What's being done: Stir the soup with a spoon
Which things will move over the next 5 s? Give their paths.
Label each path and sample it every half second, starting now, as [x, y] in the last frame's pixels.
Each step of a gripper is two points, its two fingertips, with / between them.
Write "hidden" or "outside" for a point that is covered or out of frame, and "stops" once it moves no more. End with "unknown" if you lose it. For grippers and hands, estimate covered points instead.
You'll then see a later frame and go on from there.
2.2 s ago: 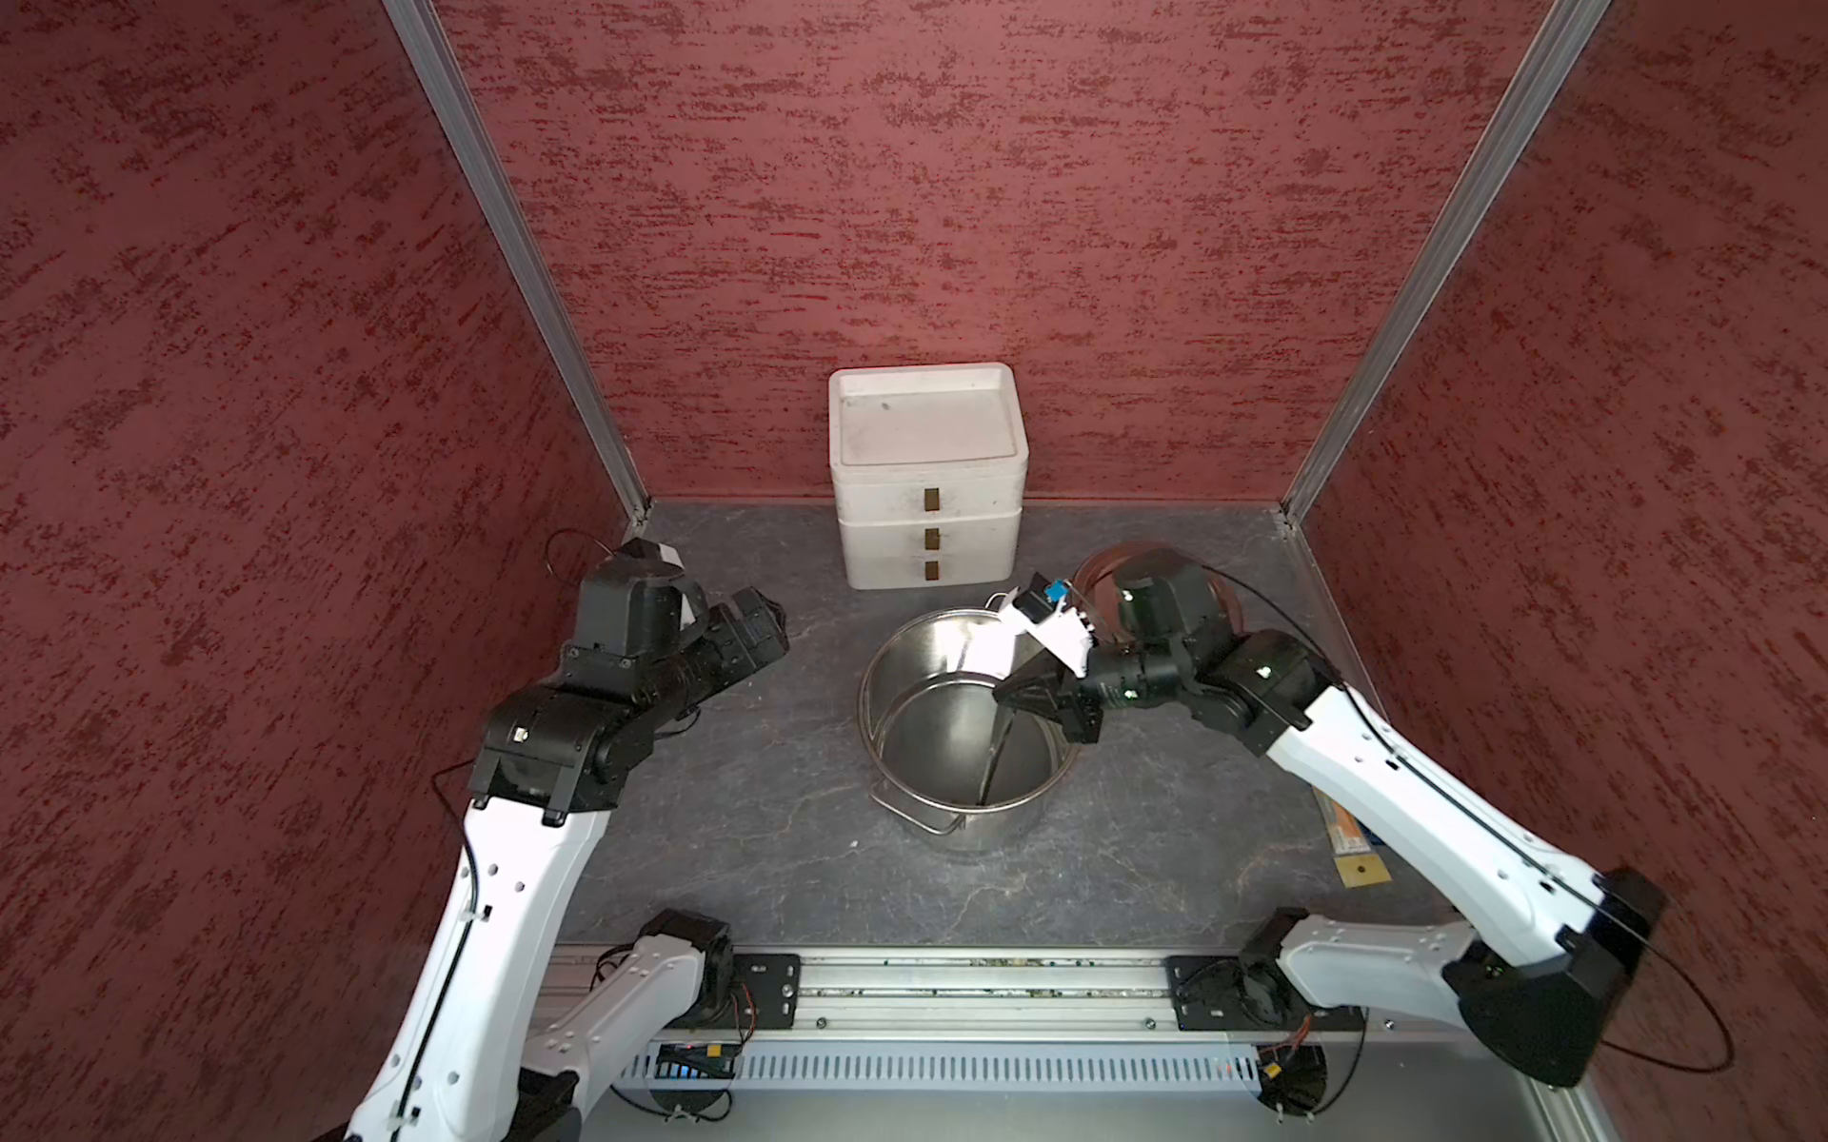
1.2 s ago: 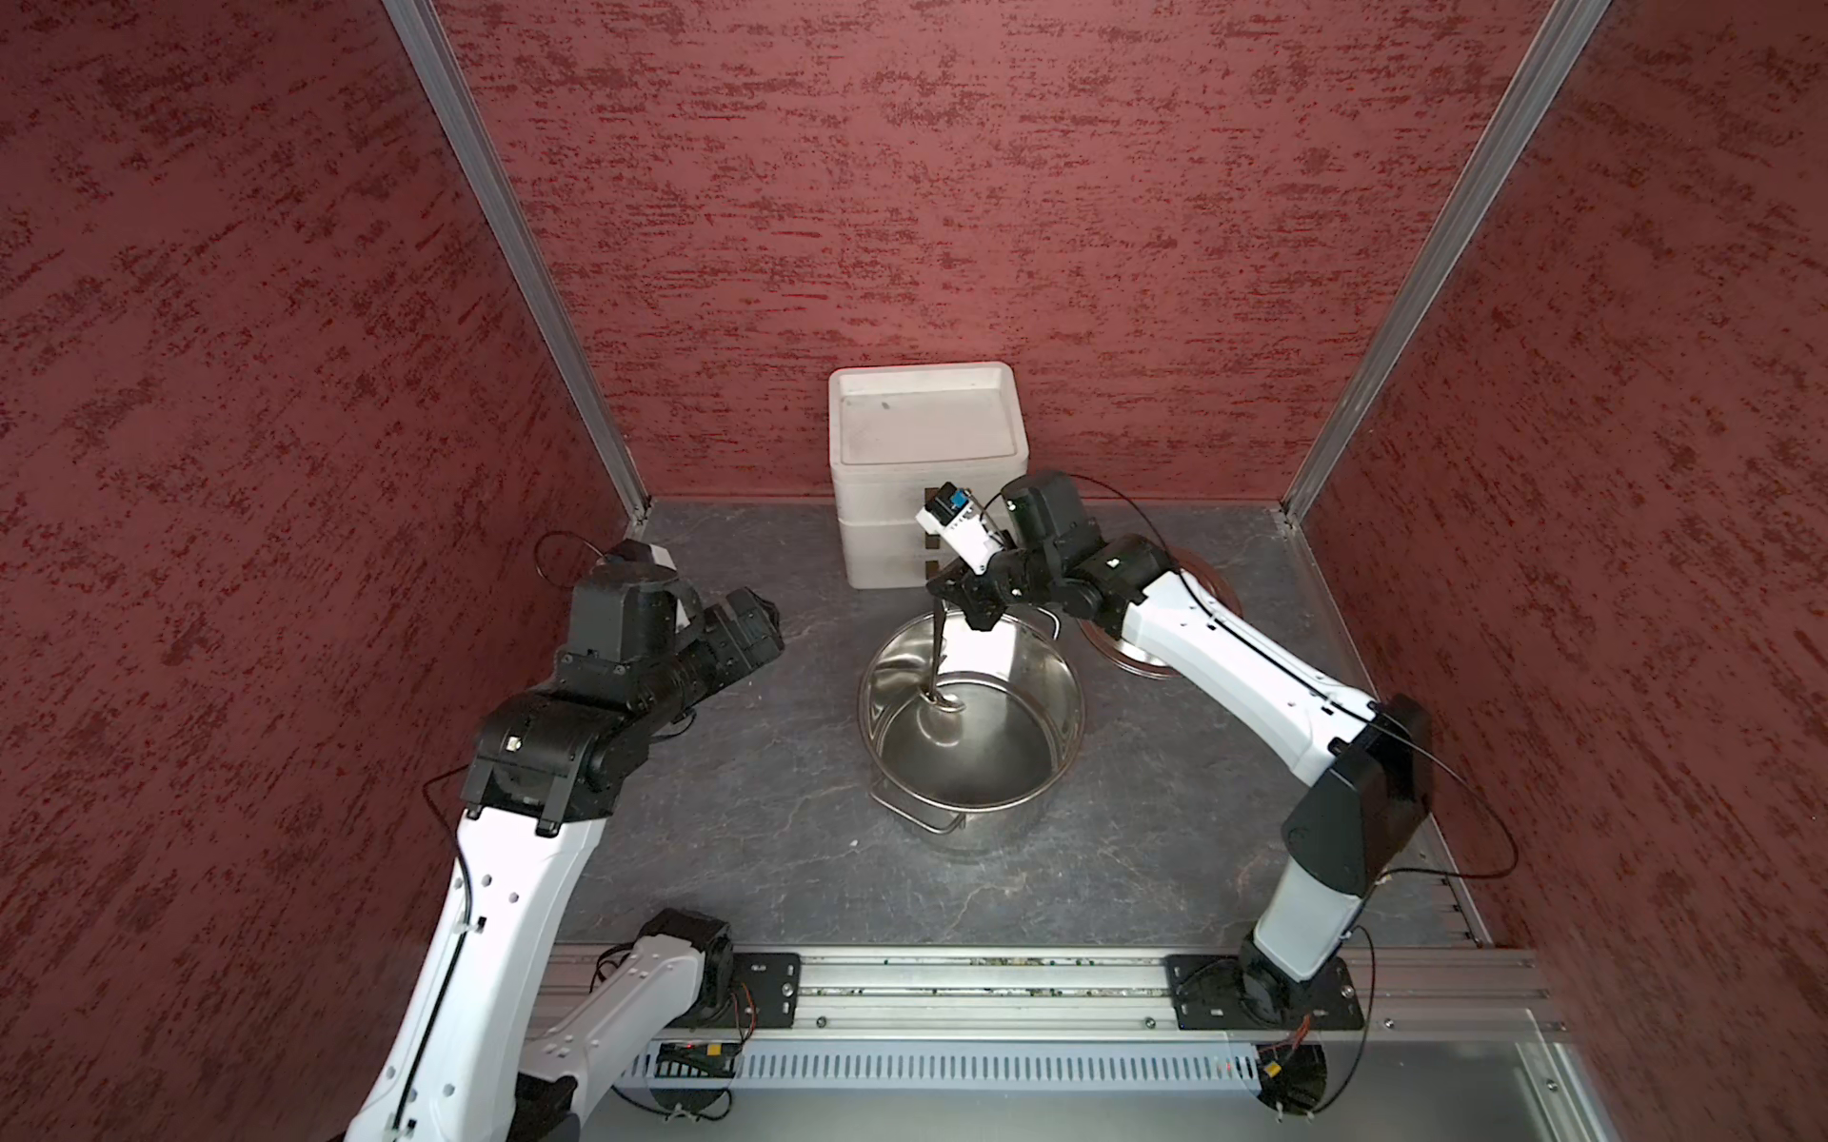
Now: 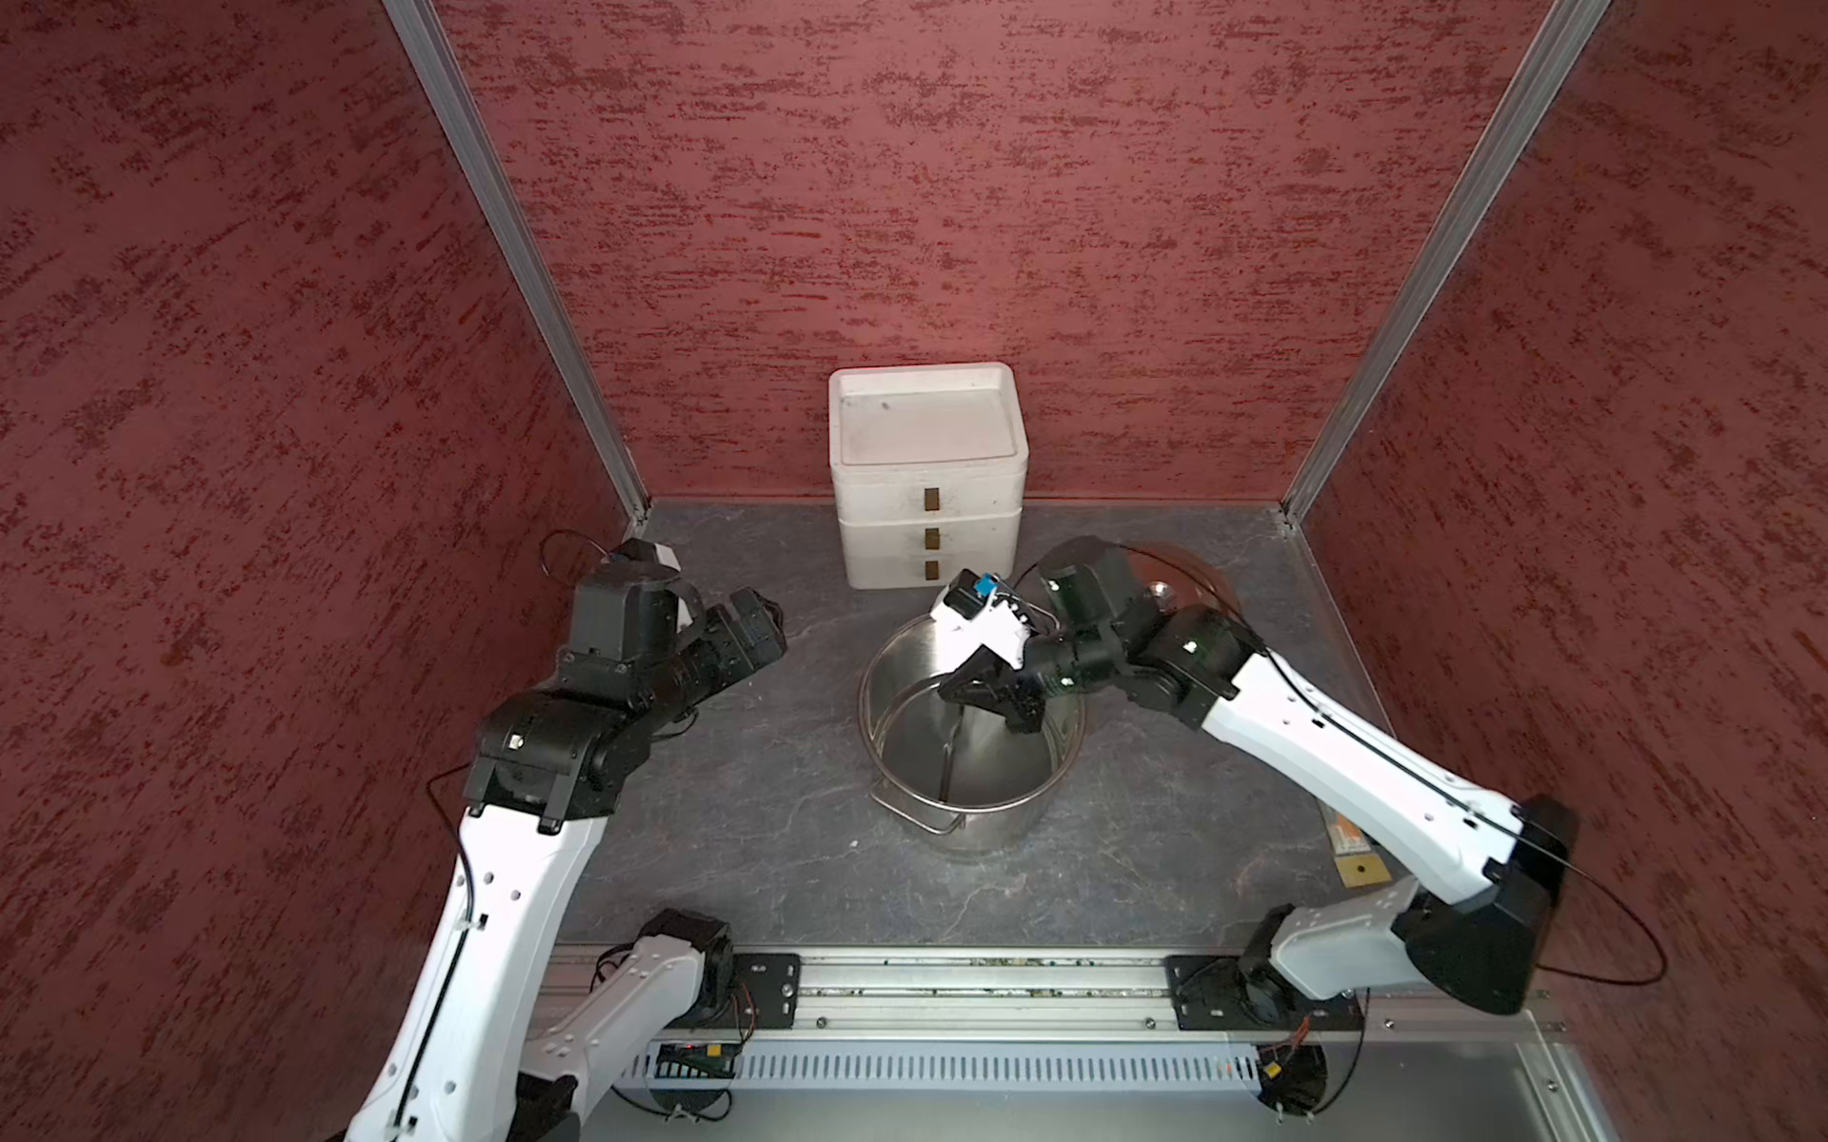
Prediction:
metal ladle: [951, 754] [916, 694] [968, 661] [1019, 698] [975, 737] [923, 719] [938, 671] [1029, 684] [1001, 745] [926, 741] [937, 671]
robot's right gripper: [941, 694]/[942, 692] [873, 615]/[874, 613] [970, 567]/[971, 565] [1039, 623]/[1040, 621] [977, 680]/[977, 678] [895, 635]/[896, 633] [926, 580]/[927, 578] [1030, 610]/[1031, 609] [1013, 692]/[1014, 690] [890, 686]/[890, 684] [916, 593]/[917, 591]

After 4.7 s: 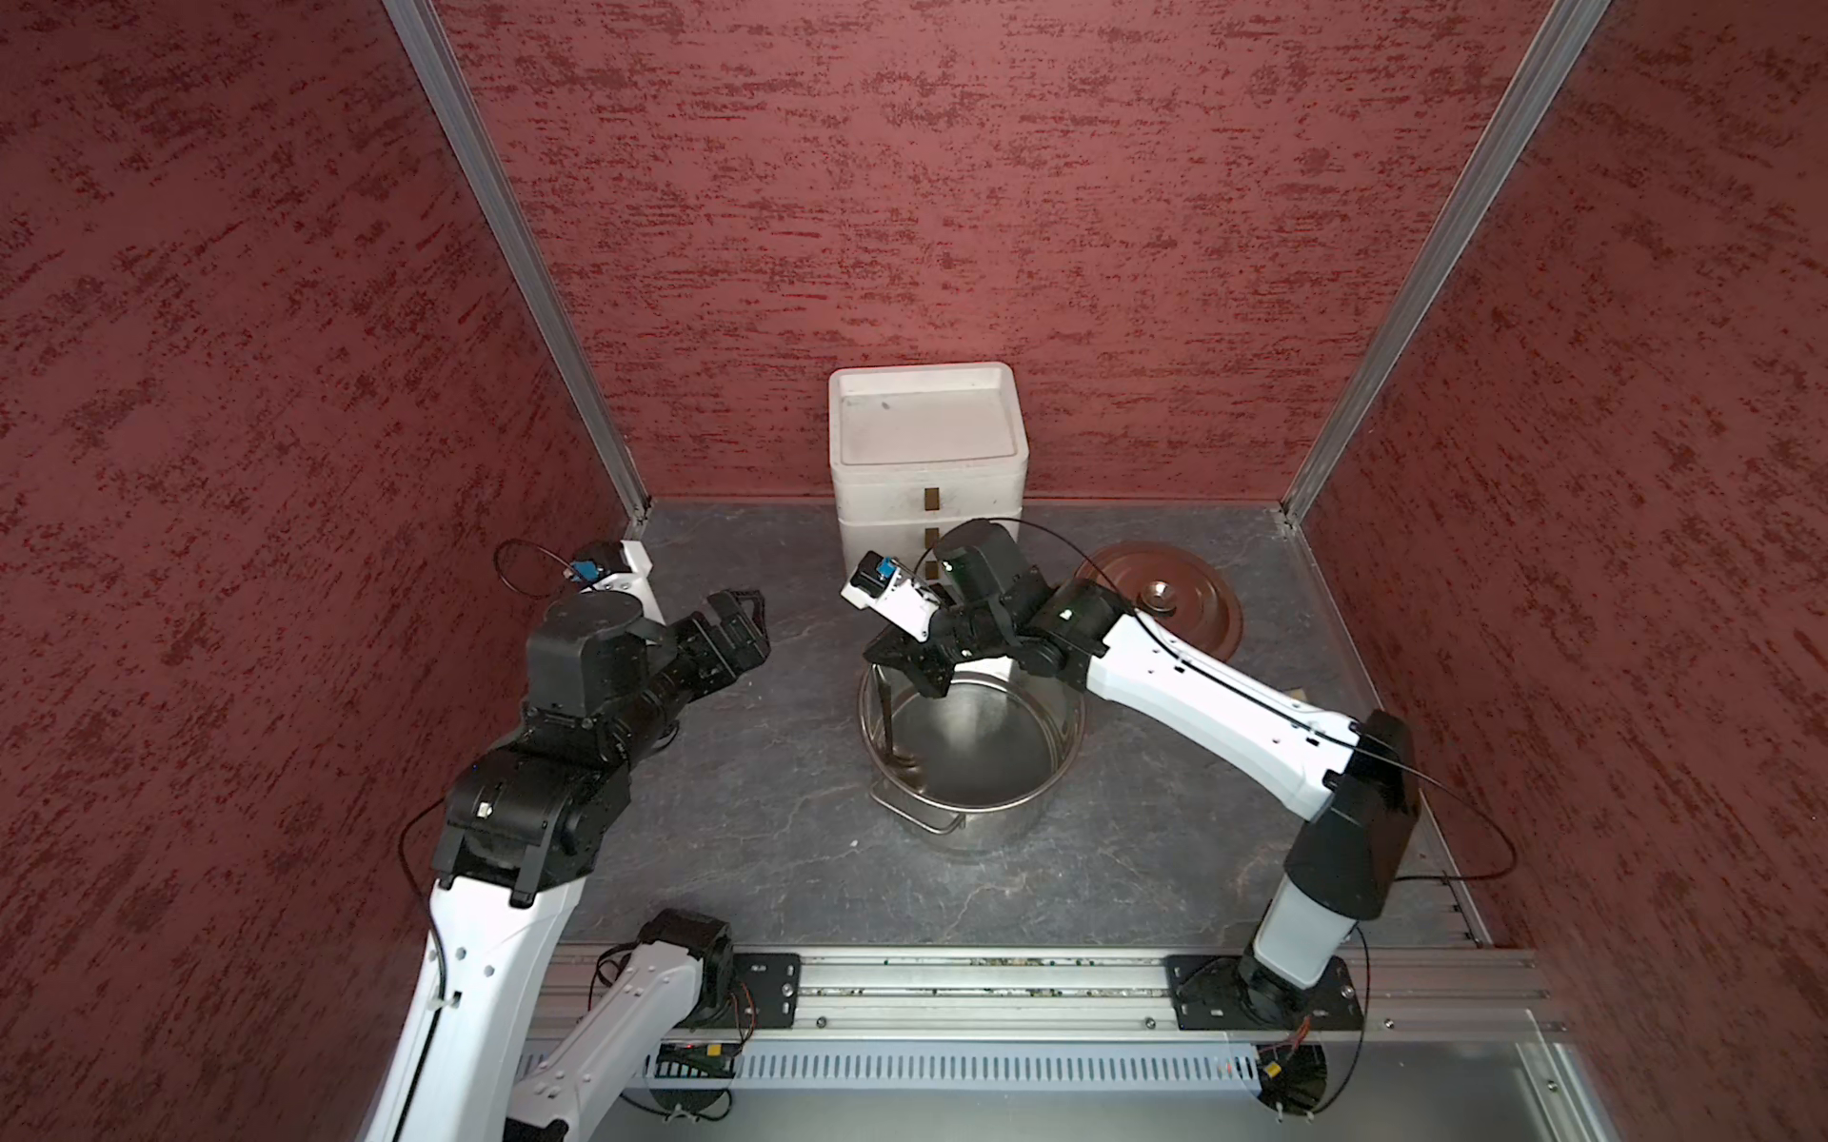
metal ladle: [894, 722] [970, 662] [1027, 701] [936, 723] [922, 694] [1000, 684] [1008, 759] [897, 737] [964, 709] [1031, 682] [1000, 751]
robot's right gripper: [871, 652]/[872, 650] [975, 580]/[977, 578] [1047, 648]/[1048, 646] [921, 709]/[921, 707] [881, 628]/[882, 626] [1016, 592]/[1017, 590] [1007, 705]/[1008, 703] [876, 675]/[877, 673] [917, 582]/[918, 581] [1033, 598]/[1034, 597] [1003, 685]/[1004, 684]

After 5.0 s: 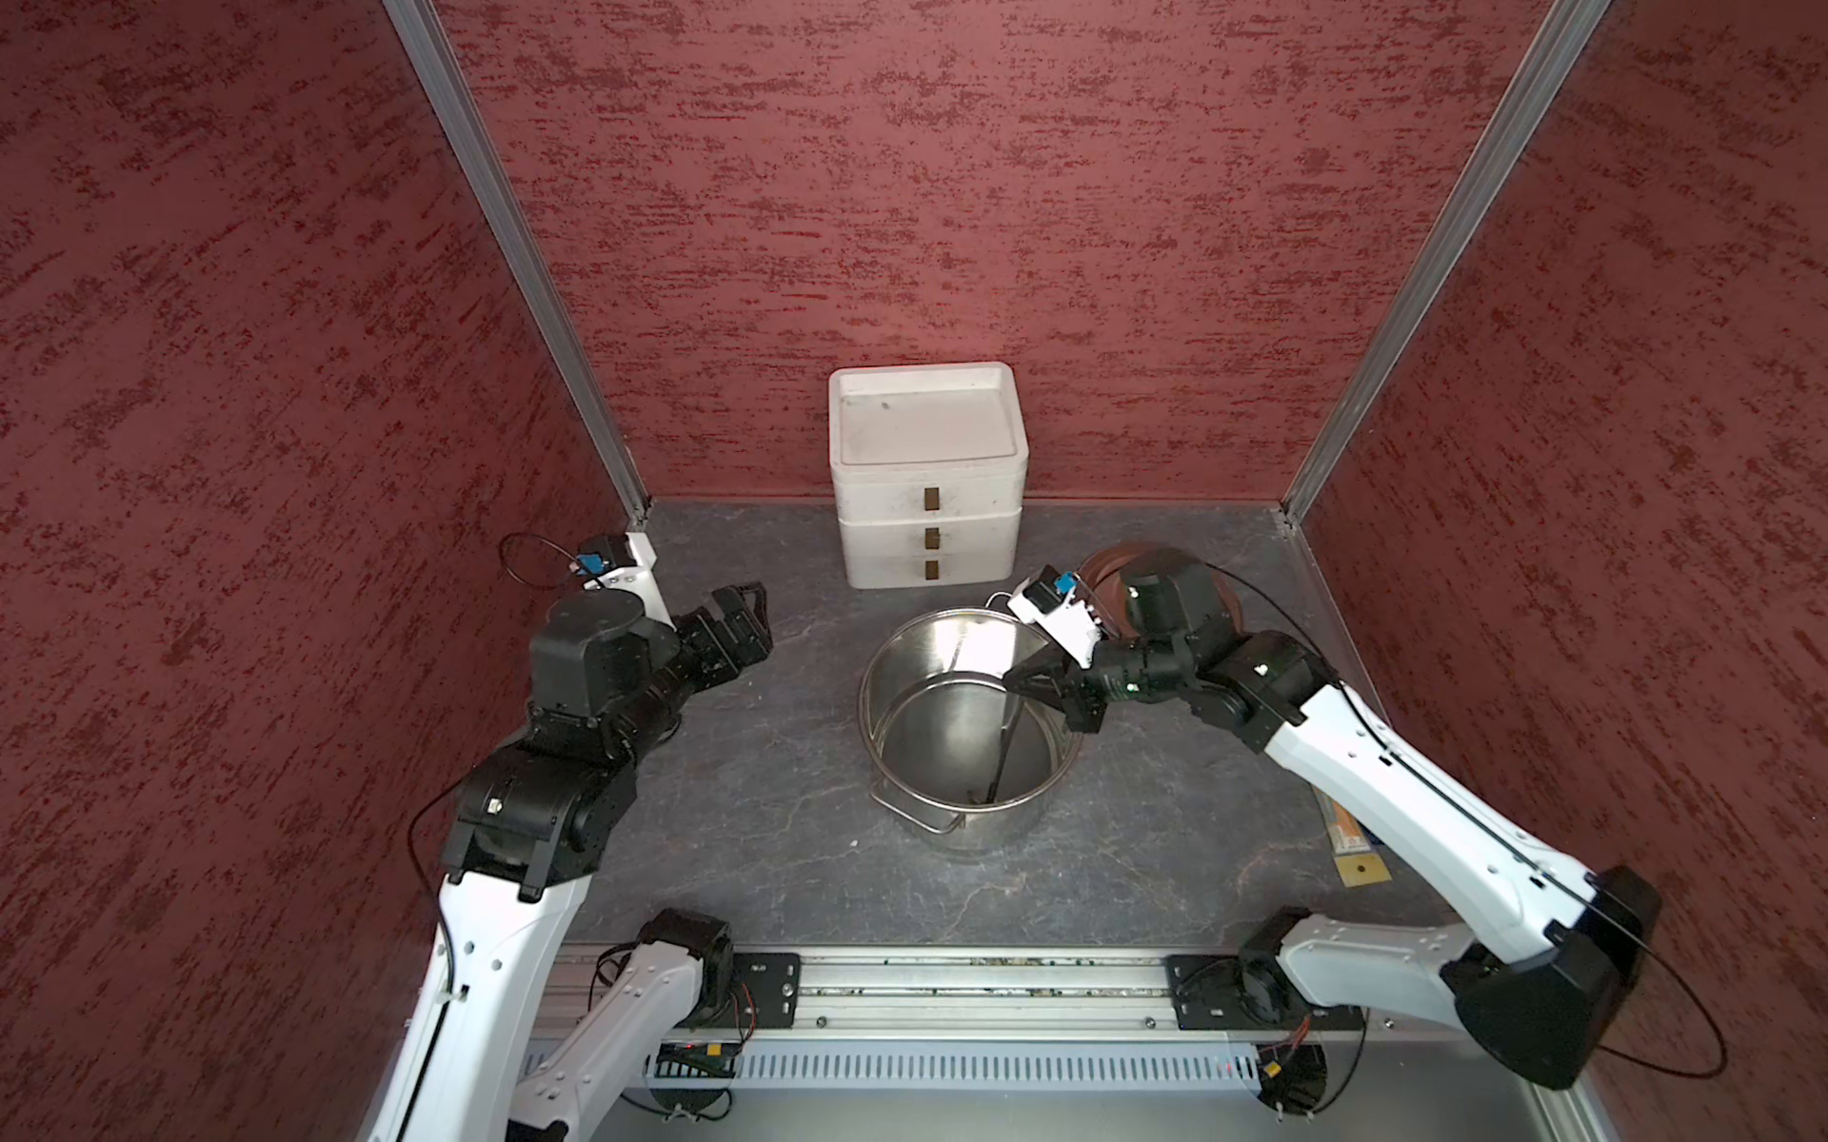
metal ladle: [1000, 751] [903, 717] [953, 660] [1036, 688] [995, 752] [928, 706] [969, 670] [1039, 694] [954, 724] [912, 692] [999, 672]
robot's right gripper: [1003, 685]/[1004, 684] [899, 640]/[900, 638] [936, 574]/[937, 573] [1044, 608]/[1046, 606] [997, 688]/[998, 687] [910, 627]/[911, 626] [960, 563]/[961, 562] [1054, 618]/[1056, 616] [946, 700]/[947, 698] [895, 619]/[896, 618] [1011, 580]/[1013, 579]

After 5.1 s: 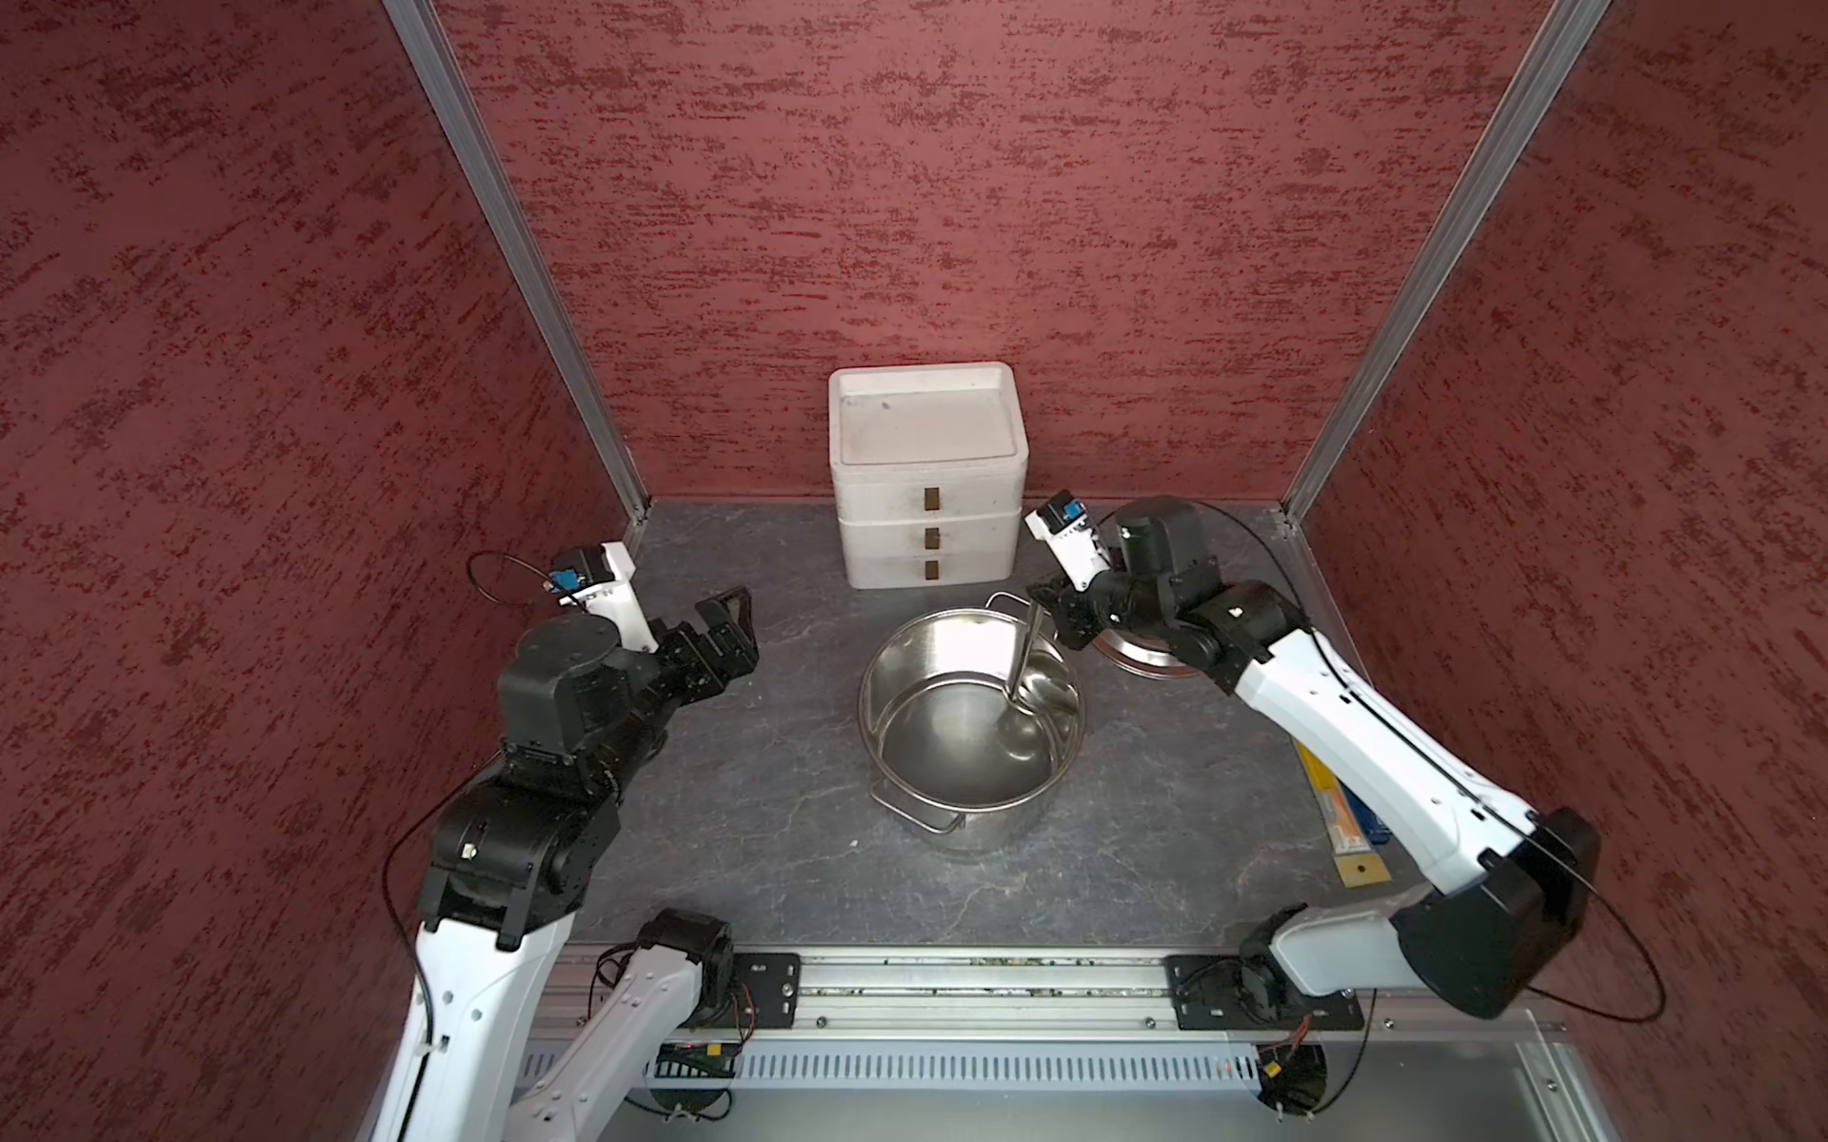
metal ladle: [1020, 671] [991, 739] [971, 735] [1008, 710] [1045, 685] [986, 755] [940, 680] [1032, 577] [1164, 602] [1158, 614] [1118, 630]
robot's left gripper: [666, 621]/[747, 592] [666, 615]/[746, 586] [652, 624]/[734, 594] [648, 627]/[731, 597] [653, 620]/[737, 592] [659, 621]/[742, 592] [650, 625]/[733, 596] [657, 605]/[739, 576] [695, 578]/[774, 552] stops
robot's right gripper: [1028, 591]/[1030, 589] [1005, 667]/[1006, 666] [901, 645]/[902, 643] [933, 566]/[933, 564] [1051, 613]/[1052, 611] [993, 696]/[994, 694] [945, 608]/[946, 607] [1118, 471]/[1120, 470] [1299, 524]/[1301, 525] [1240, 611]/[1240, 612] [1210, 624]/[1210, 626]

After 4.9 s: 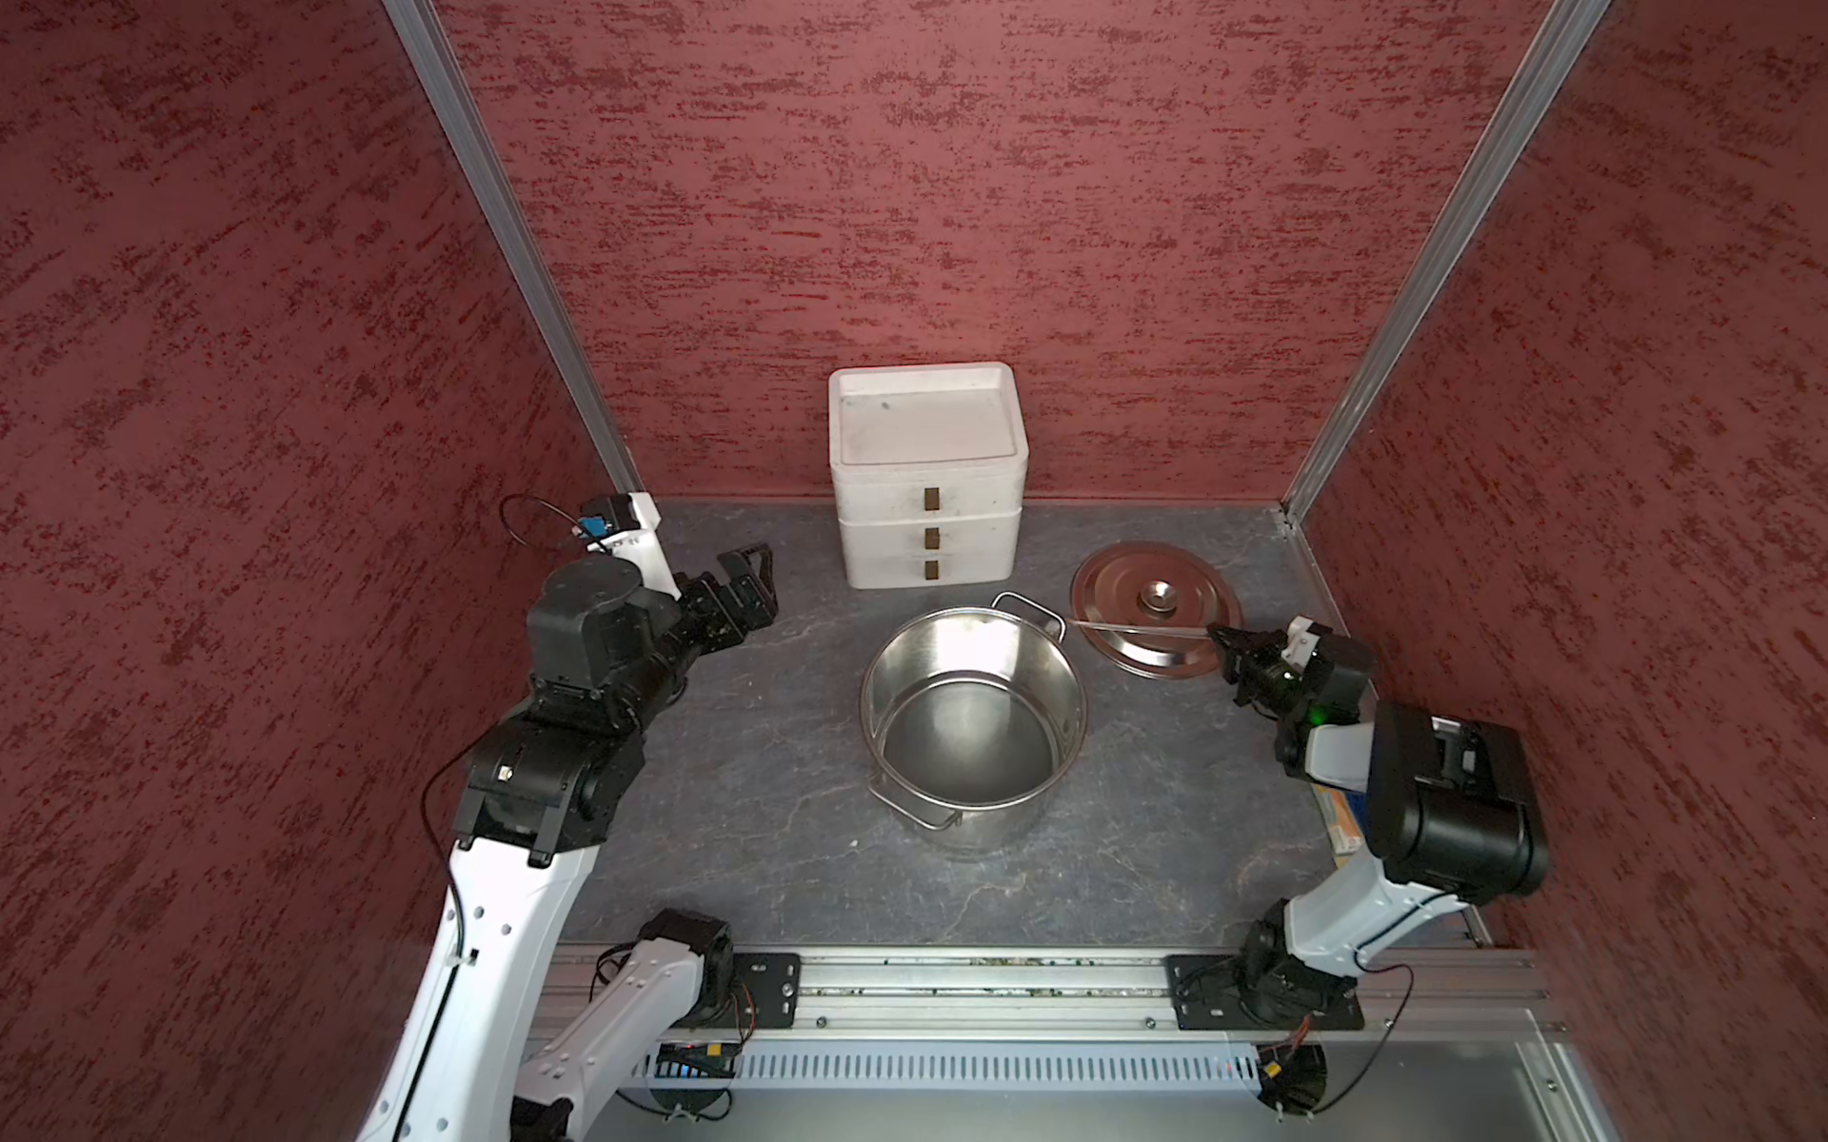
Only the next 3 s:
robot's left gripper: [687, 575]/[766, 549] [691, 585]/[769, 557] [692, 597]/[769, 570] [684, 617]/[762, 587] [677, 632]/[758, 610] [703, 674]/[773, 665] [717, 653]/[783, 648]
robot's right gripper: [1213, 624]/[1213, 626] [1197, 649]/[1197, 656] [1204, 658]/[1209, 678] [1216, 670]/[1227, 694] [1233, 598]/[1285, 634] [1193, 632]/[1257, 633] [1162, 642]/[1222, 637]

